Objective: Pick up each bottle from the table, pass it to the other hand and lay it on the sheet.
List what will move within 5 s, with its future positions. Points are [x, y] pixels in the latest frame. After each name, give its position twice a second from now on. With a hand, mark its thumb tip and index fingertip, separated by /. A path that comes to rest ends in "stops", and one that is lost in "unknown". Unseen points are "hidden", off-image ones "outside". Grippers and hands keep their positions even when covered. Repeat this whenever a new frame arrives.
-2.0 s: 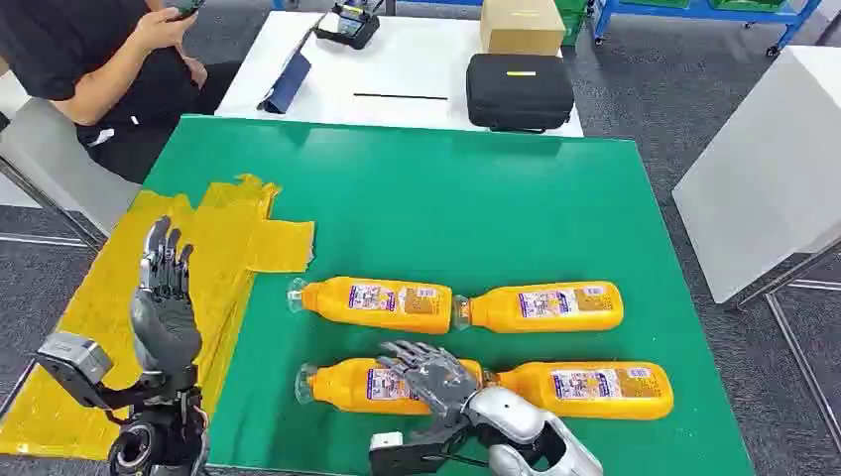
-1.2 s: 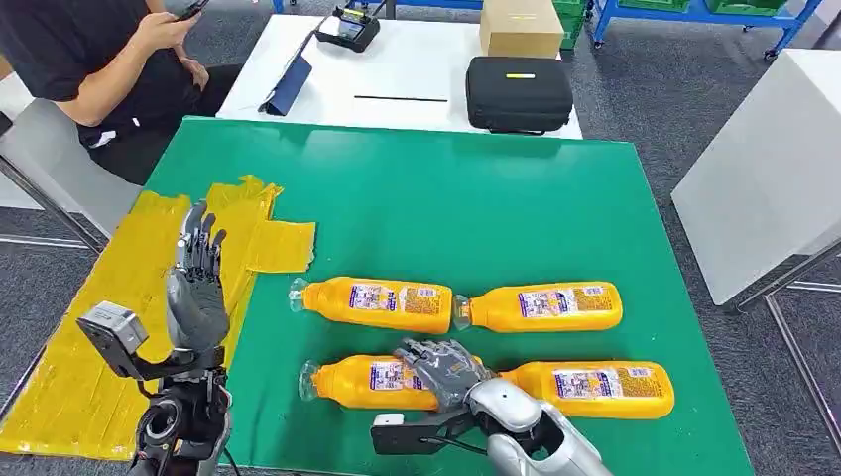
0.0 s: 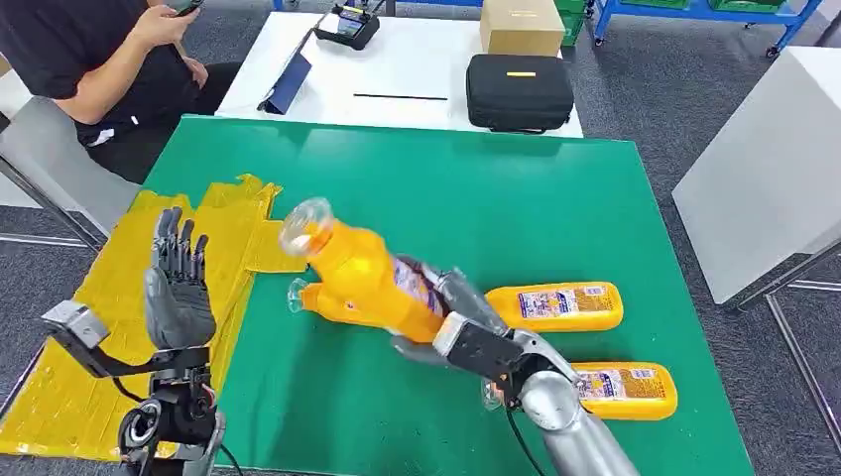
orange detergent bottle: [371, 279] [399, 237] [322, 245] [276, 269] [251, 281] [237, 291] [207, 298] [215, 317] [234, 339] [246, 348] [246, 336]
left robot hand: [152, 272]/[164, 212] [206, 297]/[175, 227] [286, 314]/[244, 224] [291, 286]/[254, 206] [278, 282]/[245, 208] [263, 287]/[238, 240] [242, 286]/[198, 256] [247, 313]/[217, 277] [260, 348]/[254, 302] [274, 368]/[278, 313] [294, 365]/[284, 302]
right robot hand: [393, 341]/[399, 258] [399, 304]/[428, 224] [342, 310]/[353, 227] [311, 332]/[314, 246] [294, 341]/[293, 257] [285, 349]/[276, 265] [304, 361]/[313, 263] [329, 359]/[338, 264] [353, 353]/[356, 267] [364, 350]/[368, 267] [355, 351]/[372, 264]

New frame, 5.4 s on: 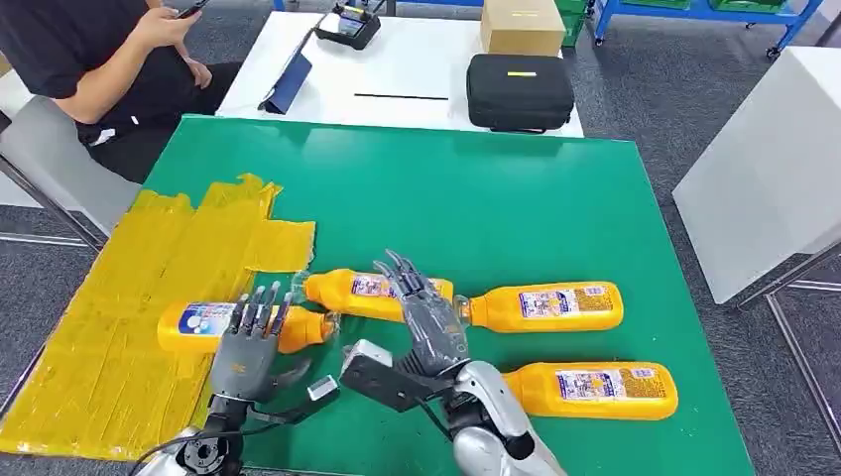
orange detergent bottle: [246, 327] [244, 335] [244, 336] [244, 337] [244, 337] [244, 337] [244, 337] [192, 292] [159, 200] [192, 137] [217, 99]
orange detergent bottle: [376, 296] [375, 300] [374, 301] [374, 301] [373, 301] [368, 300] [364, 300] [364, 279] [381, 217] [333, 231] [292, 242]
black smartphone: [188, 12] [185, 9] [187, 10] [212, 25] [238, 44] [245, 66] [251, 83] stops
left robot hand: [309, 363]/[289, 293] [262, 330]/[198, 240] [157, 310]/[108, 232] [138, 292]/[104, 214] [144, 278]/[119, 199] [151, 273]/[133, 195] [159, 264]/[149, 193] [177, 268]/[187, 206] [221, 267]/[198, 220] [252, 272]/[219, 220] [273, 274]/[231, 224]
right robot hand: [348, 351]/[374, 262] [376, 338]/[399, 265] [392, 330]/[413, 273] [394, 323]/[420, 264] [392, 318]/[414, 261] [392, 321]/[404, 272] [392, 323]/[396, 280] [392, 313]/[399, 267] [396, 289]/[423, 230] [368, 298]/[384, 234] [340, 308]/[351, 239]
human hand on the left: [179, 12]/[202, 13] [175, 6]/[198, 12] [177, 8]/[202, 12] [201, 22]/[224, 25] [233, 66]/[239, 90] [215, 163]/[219, 188] [204, 279]/[200, 308] [167, 276]/[152, 310] [137, 208]/[124, 258] [179, 155]/[184, 196] [210, 124]/[225, 158]
human hand on the right: [193, 72]/[202, 88] [192, 72]/[201, 88] [193, 72]/[202, 88] [195, 73]/[203, 86] [199, 75]/[209, 87] [201, 80]/[214, 90] [202, 85]/[219, 95] [201, 83]/[217, 92] [201, 79]/[215, 89] [203, 78]/[216, 89] outside

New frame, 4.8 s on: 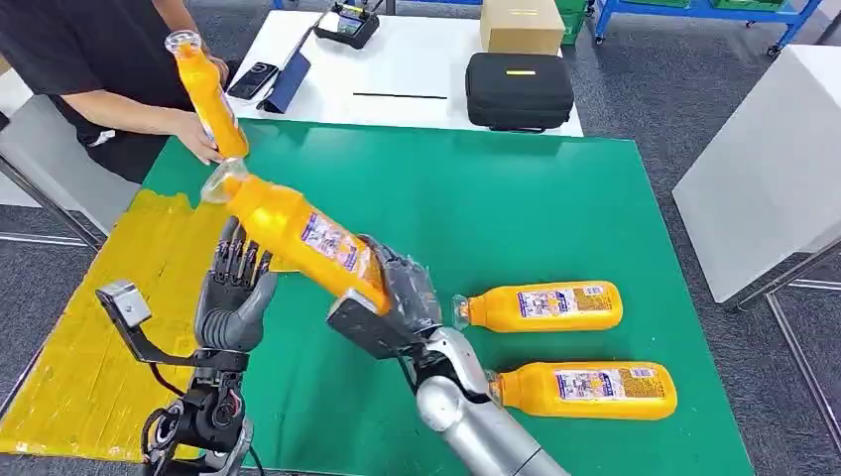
orange detergent bottle: [304, 239] [258, 261] [218, 286] [206, 302] [195, 299] [192, 300] [228, 336] [236, 338] [236, 335] stops
left robot hand: [271, 275]/[231, 220] [265, 274]/[229, 222] [253, 279]/[226, 231] [243, 292]/[223, 256] [238, 289]/[205, 257] [234, 304]/[169, 270] [247, 352]/[239, 305] [248, 362]/[257, 307] [212, 337]/[208, 284] [168, 307]/[148, 257] [124, 286]/[94, 236]
right robot hand: [351, 304]/[360, 237] [315, 325]/[323, 250] [286, 347]/[290, 266] [279, 360]/[280, 279] [296, 364]/[295, 278] [350, 320]/[385, 229] [392, 307]/[419, 224] [402, 305]/[422, 225] [409, 319]/[434, 232] [418, 336]/[448, 241] [437, 354]/[471, 254]
human hand on the left: [204, 124]/[221, 159] [183, 118]/[196, 142] [151, 115]/[164, 127] [138, 124]/[154, 129] [138, 120]/[159, 126] [139, 121]/[159, 127] [139, 121]/[159, 128] [139, 123]/[159, 130] [150, 117]/[166, 126] [163, 108]/[174, 120] [178, 140]/[179, 156]

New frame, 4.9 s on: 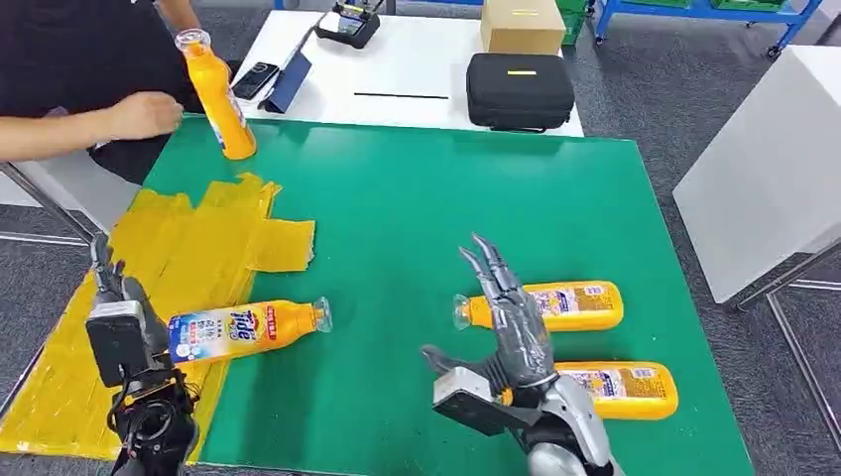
orange detergent bottle: [235, 330] [230, 329] [215, 317] [187, 255] [131, 197] [159, 116] [173, 108] [187, 99] stops
orange detergent bottle: [583, 391] [583, 391] [583, 391] [583, 391] [583, 391] [583, 391] [581, 386] [578, 382] [539, 377] [491, 303] [461, 202]
left robot hand: [133, 283]/[100, 235] [89, 300]/[71, 237] [105, 281]/[93, 222] [110, 281]/[97, 221] [101, 288]/[88, 231] [96, 288]/[85, 233] [88, 288]/[79, 233] [79, 288]/[73, 233] [80, 282]/[83, 231] [124, 276]/[125, 224] [192, 276]/[162, 215]
right robot hand: [424, 350]/[460, 249] [488, 369]/[515, 274] [518, 400]/[551, 326] [548, 423]/[564, 355] [565, 421]/[593, 362] [578, 416]/[612, 348] [585, 415]/[610, 353] [591, 414]/[608, 358] [559, 413]/[565, 349] [488, 354]/[511, 283] [440, 263]/[494, 207]
human hand on the left: [173, 101]/[181, 116] [197, 293]/[172, 320] [168, 289]/[155, 317] [139, 239]/[124, 274] [110, 208]/[103, 250] [158, 142]/[176, 180] [171, 135]/[189, 171] [184, 128]/[201, 162] [173, 112]/[191, 137] [142, 104]/[163, 117] [132, 123]/[153, 131]

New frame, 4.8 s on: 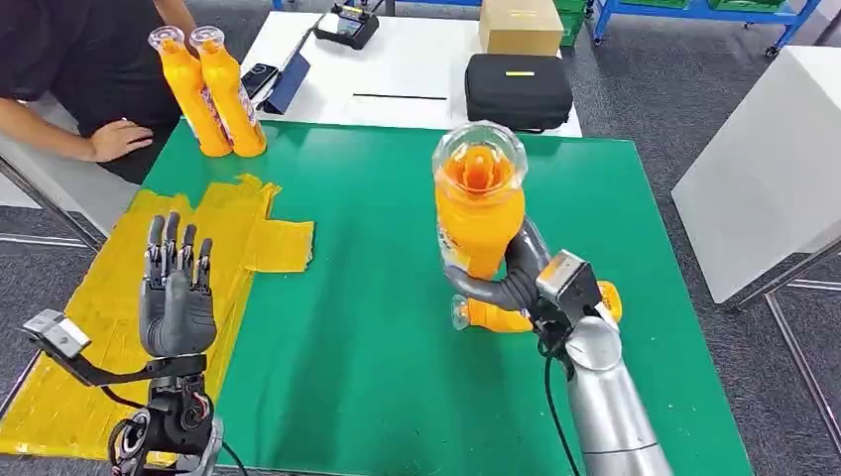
orange detergent bottle: [478, 206] [436, 195] [303, 273] [269, 280] [262, 271] [257, 271] [254, 274] [250, 284] [224, 308] [237, 334] [240, 335]
left robot hand: [176, 276]/[156, 217] [217, 275]/[171, 213] [255, 272]/[211, 197] [272, 274]/[230, 194] [287, 277]/[246, 197] [288, 277]/[259, 209] [286, 280]/[264, 219] [287, 291]/[259, 230] [257, 335]/[240, 261] [281, 365]/[267, 290] [291, 365]/[273, 282]
right robot hand: [447, 270]/[510, 217] [430, 252]/[470, 192] [343, 320]/[347, 247] [321, 327]/[318, 251] [314, 320]/[310, 241] [309, 320]/[306, 242] [305, 324]/[304, 241] [315, 337]/[311, 246] [360, 319]/[366, 234] [381, 309]/[386, 227] [380, 305]/[382, 223]

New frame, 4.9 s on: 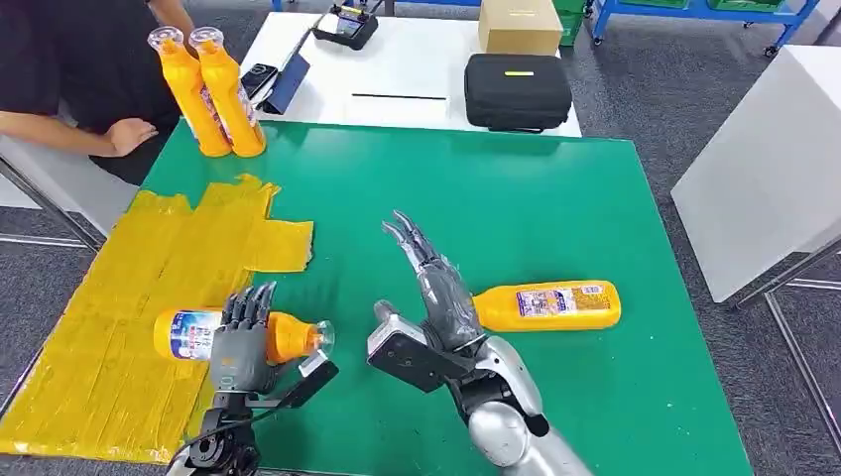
orange detergent bottle: [240, 335] [236, 331] [232, 321] [229, 314] [229, 314] [227, 317] [166, 237] [121, 126] [132, 118] [144, 110] [155, 103]
orange detergent bottle: [541, 308] [541, 308] [541, 308] [541, 308] [541, 308] [541, 308] [541, 308] [541, 308] [526, 301] [511, 295] [495, 288]
left robot hand: [289, 366]/[273, 283] [297, 362]/[272, 279] [278, 324]/[259, 266] [228, 303]/[228, 257] [177, 303]/[201, 249] [192, 283]/[217, 230] [184, 281]/[206, 231] [173, 281]/[196, 235] [161, 291]/[185, 244] [149, 302]/[174, 253] [137, 312]/[163, 262]
right robot hand: [380, 305]/[382, 224] [378, 304]/[381, 222] [389, 308]/[393, 227] [422, 323]/[438, 240] [485, 342]/[525, 262] [534, 335]/[585, 274] [555, 334]/[595, 274] [565, 334]/[590, 274] [552, 331]/[569, 273] [539, 329]/[549, 273] [526, 326]/[528, 272]
human hand on the left: [139, 120]/[158, 130] [139, 121]/[158, 131] [140, 120]/[159, 131] [142, 118]/[160, 131] [158, 161]/[163, 180] [189, 279]/[170, 321] [137, 229]/[124, 277] [134, 155]/[150, 183] [136, 134]/[152, 158] [138, 113]/[153, 133] [139, 92]/[155, 108]

